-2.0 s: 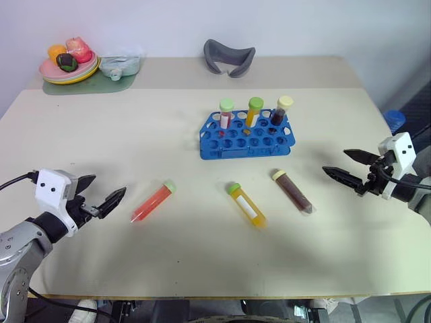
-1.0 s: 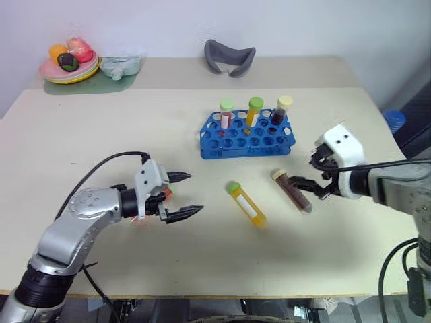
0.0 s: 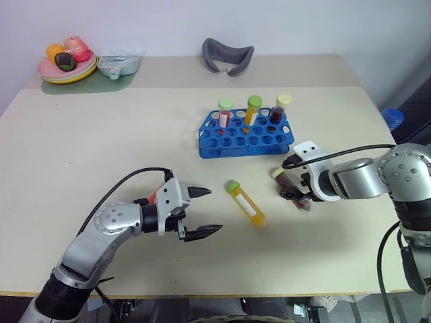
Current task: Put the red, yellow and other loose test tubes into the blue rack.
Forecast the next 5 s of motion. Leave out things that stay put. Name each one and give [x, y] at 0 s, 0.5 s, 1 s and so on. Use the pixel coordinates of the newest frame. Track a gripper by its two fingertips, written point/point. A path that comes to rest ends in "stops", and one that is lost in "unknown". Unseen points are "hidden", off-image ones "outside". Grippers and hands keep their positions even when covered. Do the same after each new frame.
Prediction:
brown test tube with cream cap: [293, 191] [292, 189] [290, 163] [287, 131] [286, 121] [285, 122] [287, 130] [287, 130] [287, 130] [287, 130] hidden
yellow test tube with green cap: [246, 205] [246, 205] [246, 205] [246, 205] [246, 205] [246, 205] [246, 205] [246, 205] [256, 196] [262, 178] [262, 144]
left gripper: [212, 192]/[224, 225] [211, 191]/[222, 225] [212, 174]/[227, 204] [212, 153]/[233, 178] [213, 144]/[236, 169] [214, 149]/[236, 173] [203, 150]/[224, 175] [199, 157]/[215, 184] [197, 176]/[211, 206] [196, 182]/[209, 213] [195, 171]/[211, 199]
right gripper: [279, 193]/[299, 179] [284, 189]/[297, 182] [280, 160]/[296, 155] [276, 123]/[294, 123] [276, 112]/[295, 113] [276, 114]/[296, 114] [288, 121]/[325, 110] [233, 199]/[253, 174] [239, 202]/[262, 182] [243, 186]/[268, 171] [247, 145]/[270, 136]

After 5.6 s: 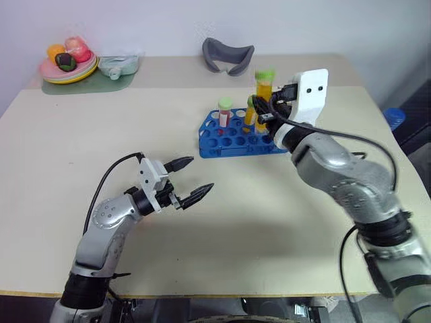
yellow test tube with green cap: [263, 102] [253, 114] [256, 120] [255, 121] [256, 126] [258, 131] [258, 131] [259, 131] [262, 131] stops
red test tube with light green cap: hidden hidden [153, 201] [153, 201] [153, 201] [153, 201] [153, 201] [163, 180] [213, 108] [233, 118] [235, 123]
left gripper: [194, 157]/[214, 183] [192, 147]/[214, 169] [189, 145]/[212, 166] [189, 145]/[212, 167] [173, 158]/[194, 174] [158, 173]/[178, 184] [150, 190]/[168, 202] [163, 170]/[175, 177] [210, 92]/[228, 100] [230, 105]/[247, 110] [234, 112]/[251, 117]
right gripper: [253, 96]/[273, 94] [245, 108]/[264, 107] [249, 113]/[266, 112] [248, 115]/[265, 114] [243, 153]/[261, 134] [237, 188]/[254, 153] [229, 205]/[239, 167] [229, 202]/[240, 166] [234, 185]/[253, 158] [240, 184]/[261, 160] [242, 184]/[265, 161]

